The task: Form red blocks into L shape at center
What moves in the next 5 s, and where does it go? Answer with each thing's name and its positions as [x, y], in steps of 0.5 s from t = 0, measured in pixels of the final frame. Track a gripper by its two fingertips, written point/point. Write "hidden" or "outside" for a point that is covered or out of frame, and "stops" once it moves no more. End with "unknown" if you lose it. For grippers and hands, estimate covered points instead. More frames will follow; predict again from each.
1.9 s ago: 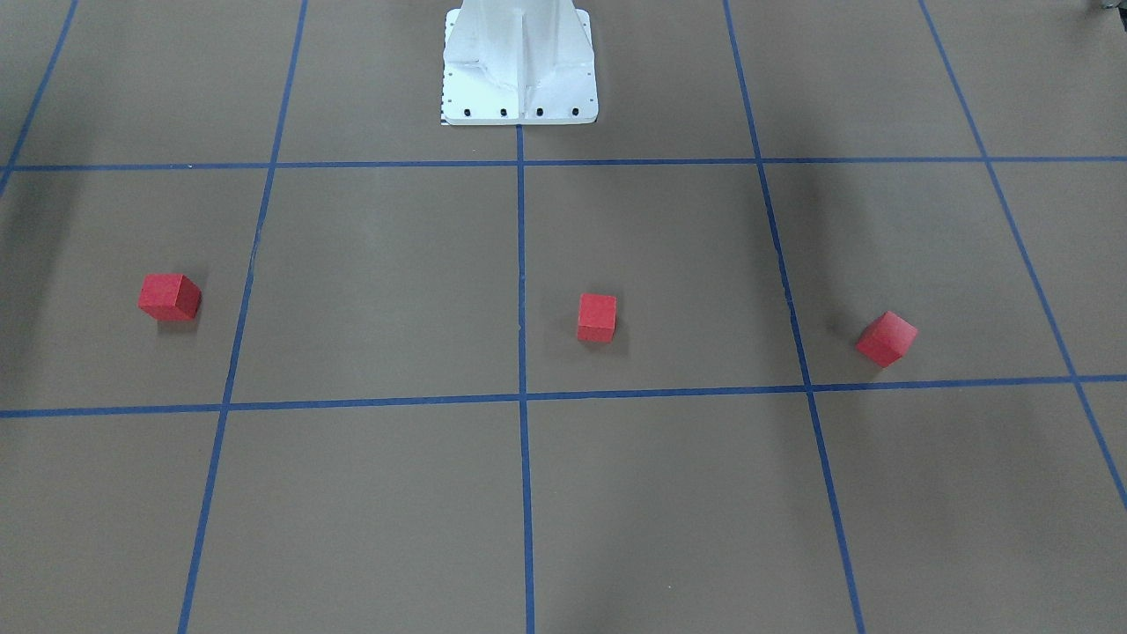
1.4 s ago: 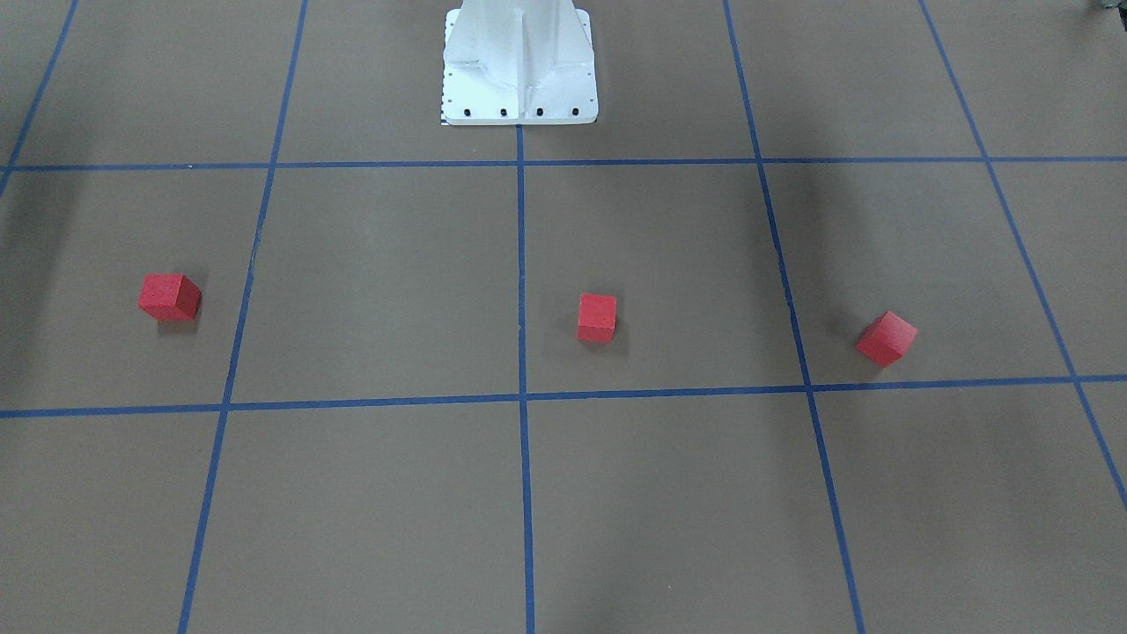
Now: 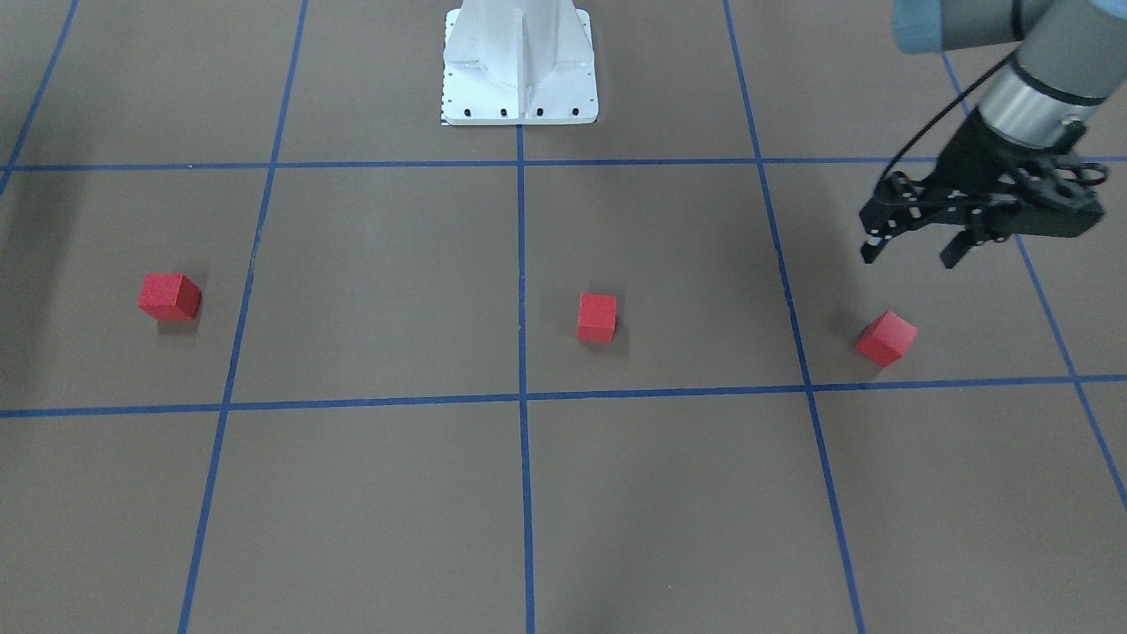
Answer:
red block: [597, 317] [597, 317] [597, 317] [597, 317] [597, 317] [597, 317] [578, 320] [546, 326] [527, 332] [525, 339] [522, 345]
robot's left gripper: [947, 265]/[873, 260] [705, 274]/[636, 269] [648, 315]/[585, 308] [637, 317]/[576, 309] [629, 318]/[570, 311] [624, 321]/[570, 315] [607, 321]/[572, 319] [562, 318]/[526, 318] [541, 343]/[504, 342] stops

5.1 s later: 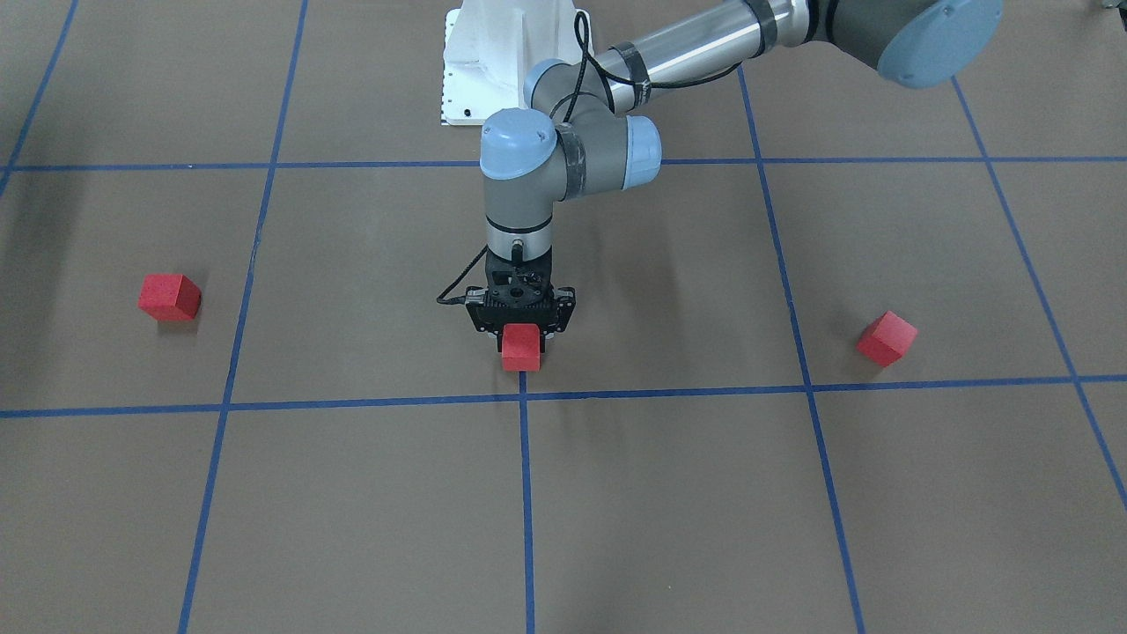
red block: [171, 298] [171, 298] [171, 298] [171, 298] [171, 298] [171, 298] [171, 298] [171, 298] [169, 300] [167, 301] [203, 291]
robot's left gripper: [539, 350]/[503, 349] [545, 342]/[488, 341] [548, 342]/[480, 338] [685, 327]/[614, 322] [861, 313]/[786, 305] [901, 317]/[825, 309] [902, 317]/[827, 310] [900, 320]/[825, 313] [900, 320]/[825, 314] [903, 321]/[828, 315] [914, 318]/[841, 312]
robot's right gripper: outside outside outside [7, 252]/outside [146, 269]/[78, 281] [180, 276]/[115, 287] [184, 285]/[120, 294] [197, 283]/[135, 292] [201, 290]/[155, 297] [191, 296]/[151, 301] [190, 296]/[151, 304]

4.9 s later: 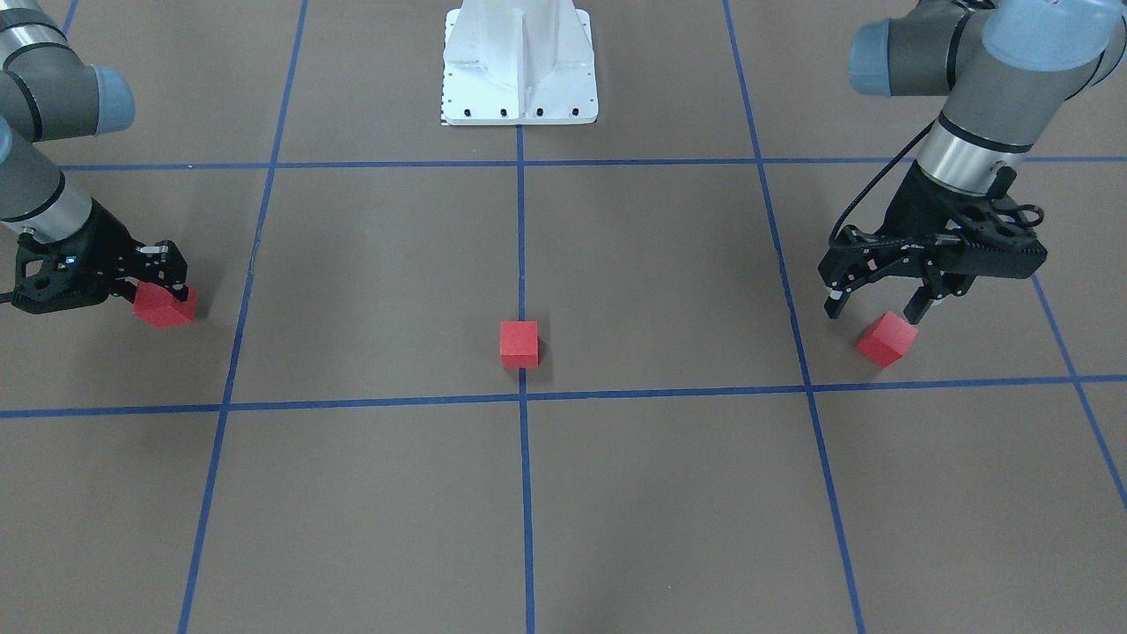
red block: [166, 303] [305, 257] [444, 212] [525, 216] [527, 255] [528, 292] [526, 314] [523, 316] stops
robot's left gripper: [909, 319]/[835, 314] [935, 310]/[865, 306] [1024, 289]/[955, 282] [1056, 277]/[988, 270] stops
robot's right gripper: [185, 299]/[147, 305] [250, 288]/[212, 300] [455, 211]/[419, 224] [560, 216]/[524, 222] [564, 262]/[528, 265] [549, 300]/[513, 298] [547, 318]/[511, 317] [541, 321]/[505, 320] [540, 322]/[504, 321] [538, 322]/[502, 322] [540, 322]/[492, 321]

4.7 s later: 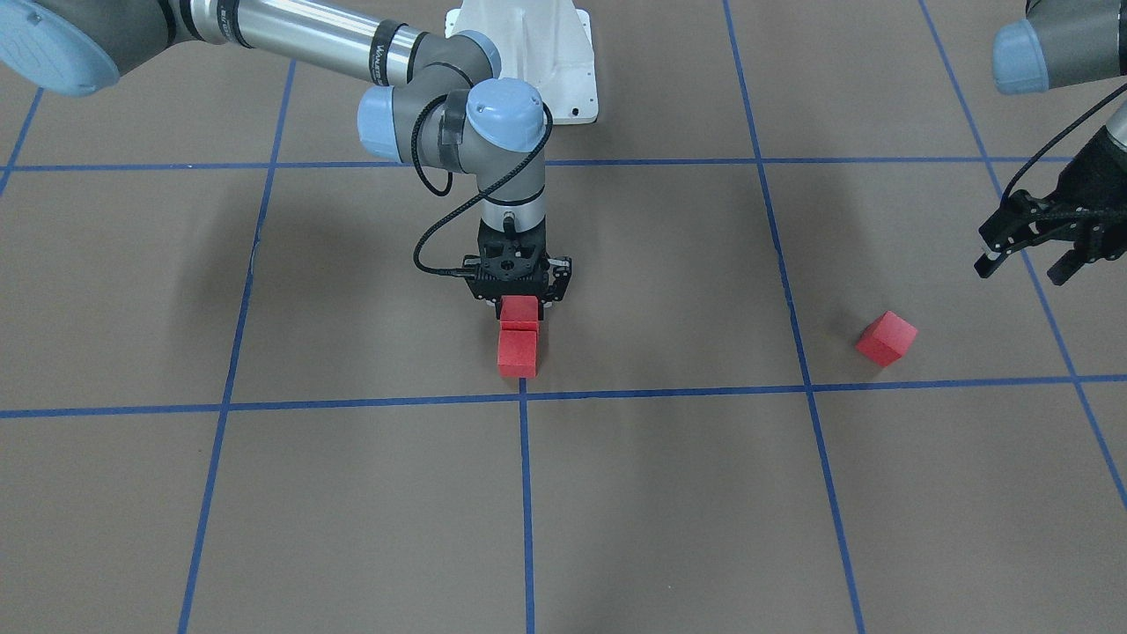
red block: [886, 338] [886, 338] [886, 338] [886, 338] [886, 338] [886, 338] [886, 338] [886, 338] [886, 338] [880, 339] [817, 350]
robot's left gripper: [1050, 281]/[982, 274] [1050, 281]/[981, 274] [1050, 282]/[982, 278] [1013, 282]/[956, 293] [938, 291]/[894, 317] [925, 316]/[889, 350] [924, 327]/[888, 362] [924, 328]/[889, 364] [919, 328]/[883, 364] [912, 333]/[883, 362] [909, 347]/[889, 369]
robot's right gripper: [538, 323]/[501, 322] [541, 323]/[490, 322] [548, 326]/[484, 326] [536, 329]/[467, 330] [484, 328]/[408, 333] [470, 330]/[392, 336] [464, 333]/[387, 338] [461, 335]/[383, 340] [458, 336]/[380, 341] stops

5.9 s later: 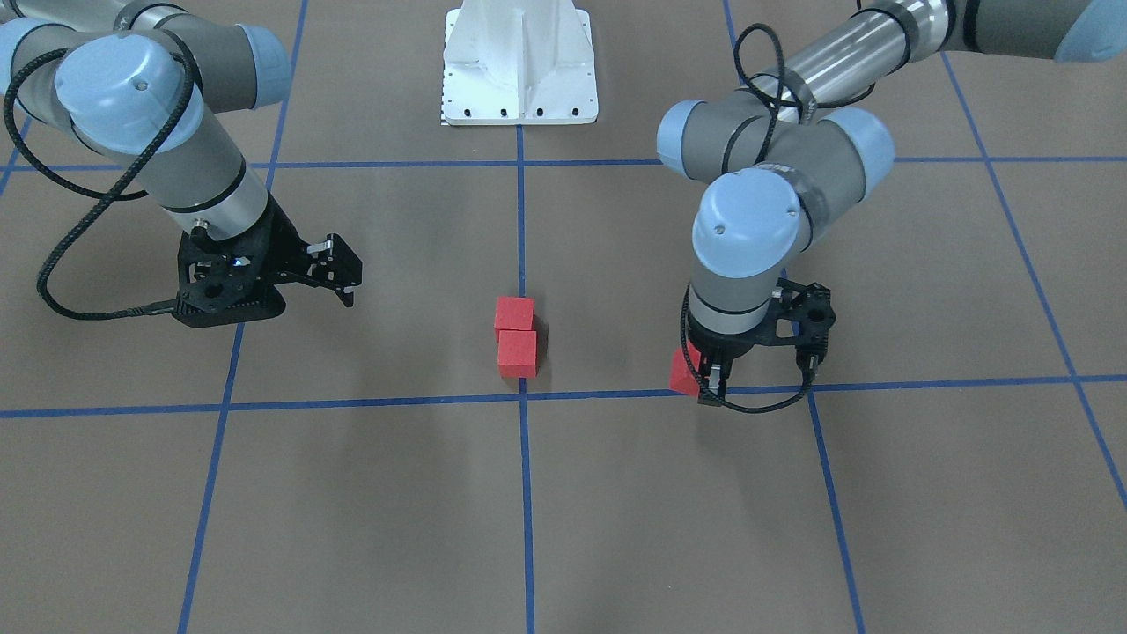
red block: [696, 370] [608, 370] [592, 366] [582, 362] [575, 356] [569, 351] [563, 345] [560, 343] stops
robot's left gripper: [715, 358]/[710, 394] [623, 359]/[621, 396] [601, 346]/[601, 382] [596, 348]/[597, 383] [592, 342]/[593, 375] [582, 333]/[583, 367] [578, 330]/[579, 364] stops
robot's right gripper: [348, 305]/[273, 315] [333, 275]/[257, 285] [337, 269]/[262, 280] stops

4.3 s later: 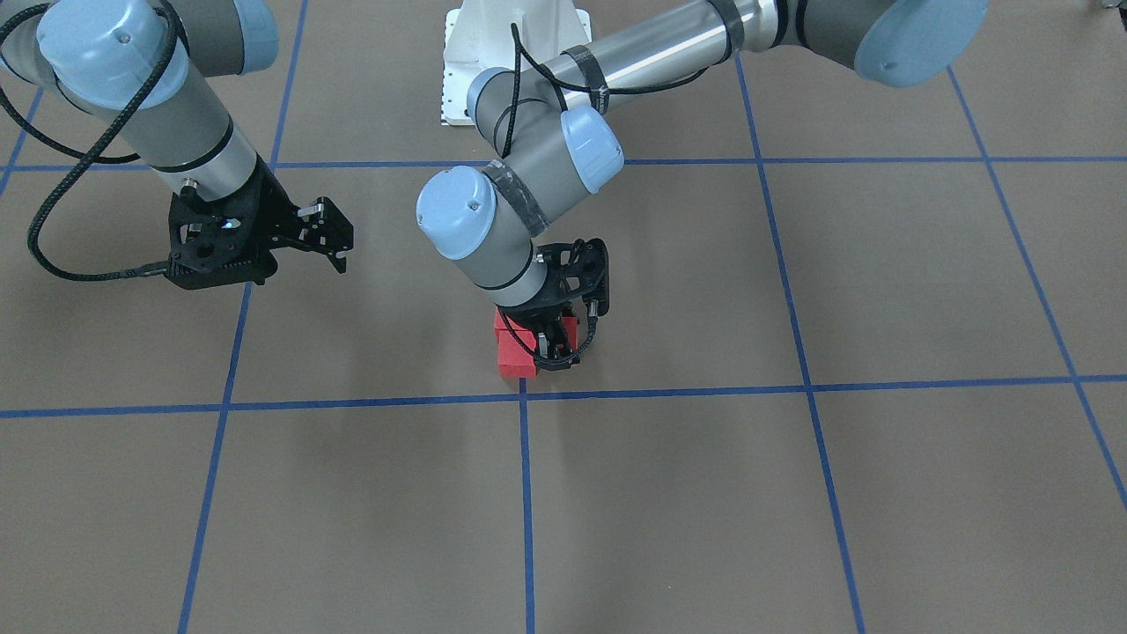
robot's left gripper: [574, 327]/[573, 360] [572, 327]/[572, 360] [571, 326]/[570, 359] [571, 325]/[570, 359] [569, 327]/[568, 360] [568, 330]/[567, 363] [568, 330]/[567, 364] [567, 322]/[565, 369] [568, 316]/[564, 373] [586, 325]/[582, 383] [598, 352]/[597, 366]

